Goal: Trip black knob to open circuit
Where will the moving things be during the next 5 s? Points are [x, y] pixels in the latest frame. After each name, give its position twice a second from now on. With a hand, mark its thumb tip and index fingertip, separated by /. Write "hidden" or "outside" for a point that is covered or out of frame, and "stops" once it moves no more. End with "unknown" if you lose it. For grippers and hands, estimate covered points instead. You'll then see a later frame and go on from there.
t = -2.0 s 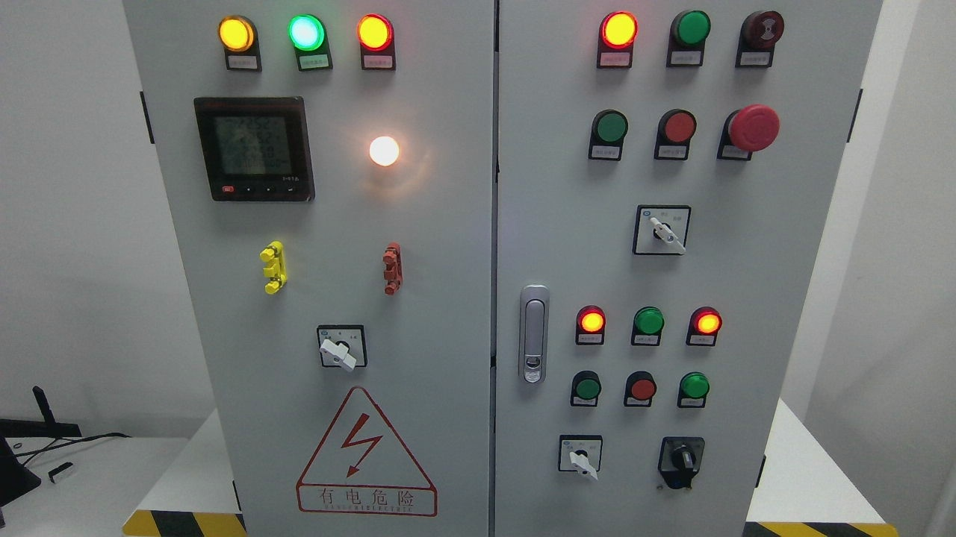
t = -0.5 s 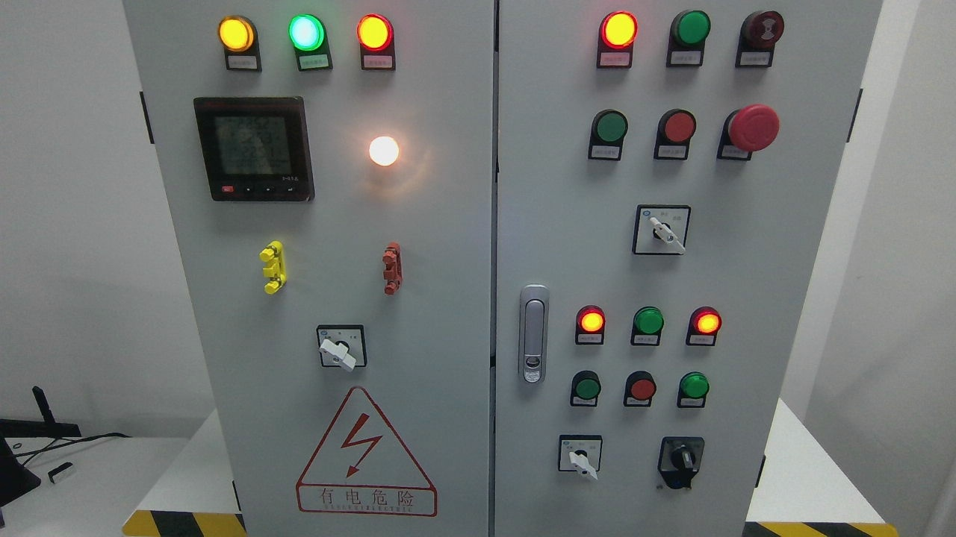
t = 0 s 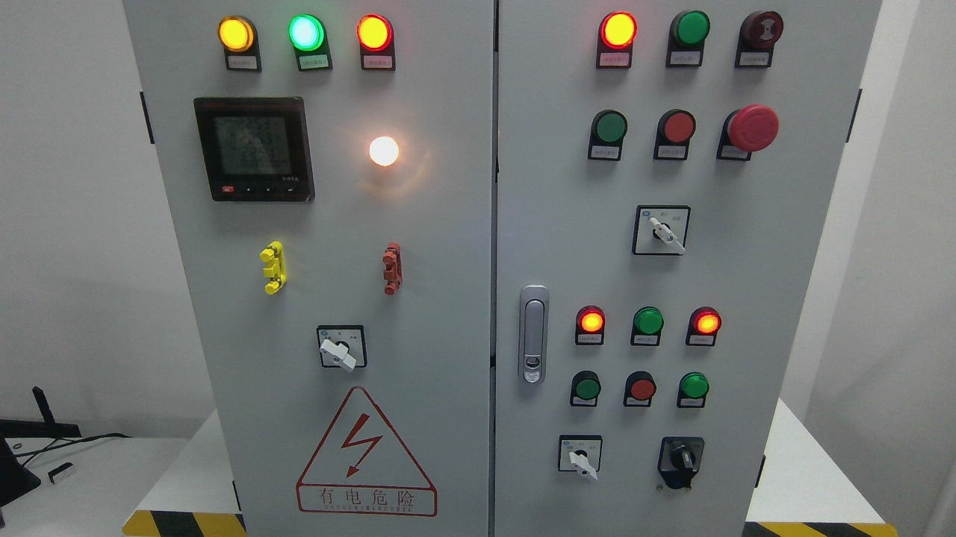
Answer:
right hand: outside outside outside outside outside outside outside outside [706, 524]/[722, 509] [696, 516]/[714, 499] [696, 498]/[713, 483]

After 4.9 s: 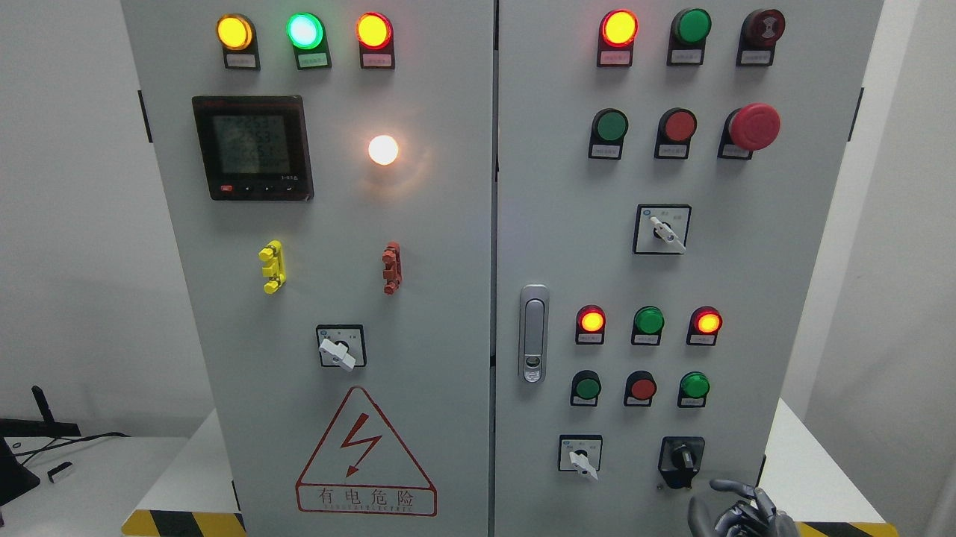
right hand: [695, 500]/[713, 485] [699, 491]/[715, 476] [692, 488]/[706, 476] [684, 487]/[698, 477] [680, 484]/[694, 475] [678, 482]/[693, 474] [677, 482]/[692, 474] stops

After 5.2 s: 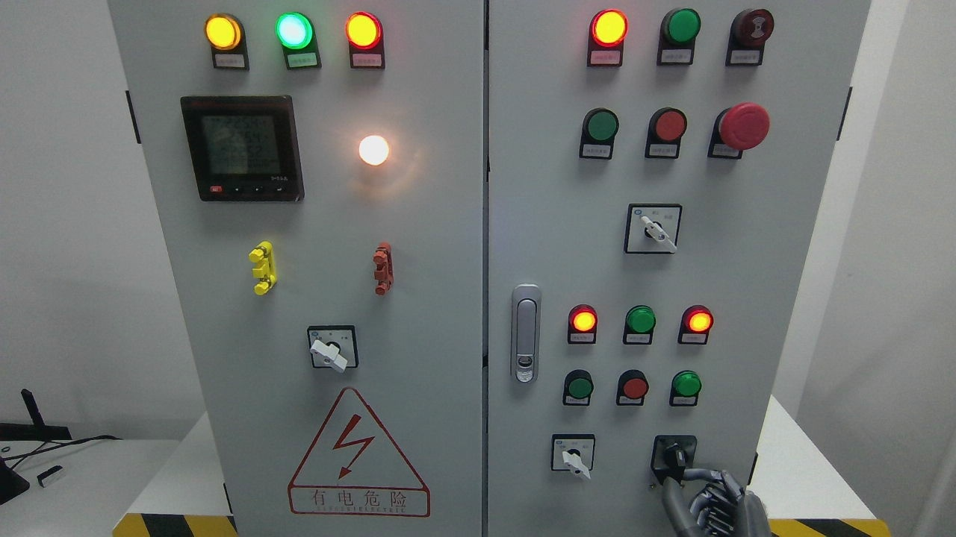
right hand: [669, 480]/[684, 474] [667, 480]/[682, 474] [664, 480]/[679, 474] [660, 479]/[676, 473] [651, 482]/[674, 474] [650, 481]/[676, 473] [649, 479]/[677, 472] [651, 478]/[678, 471] [656, 478]/[677, 471] stops

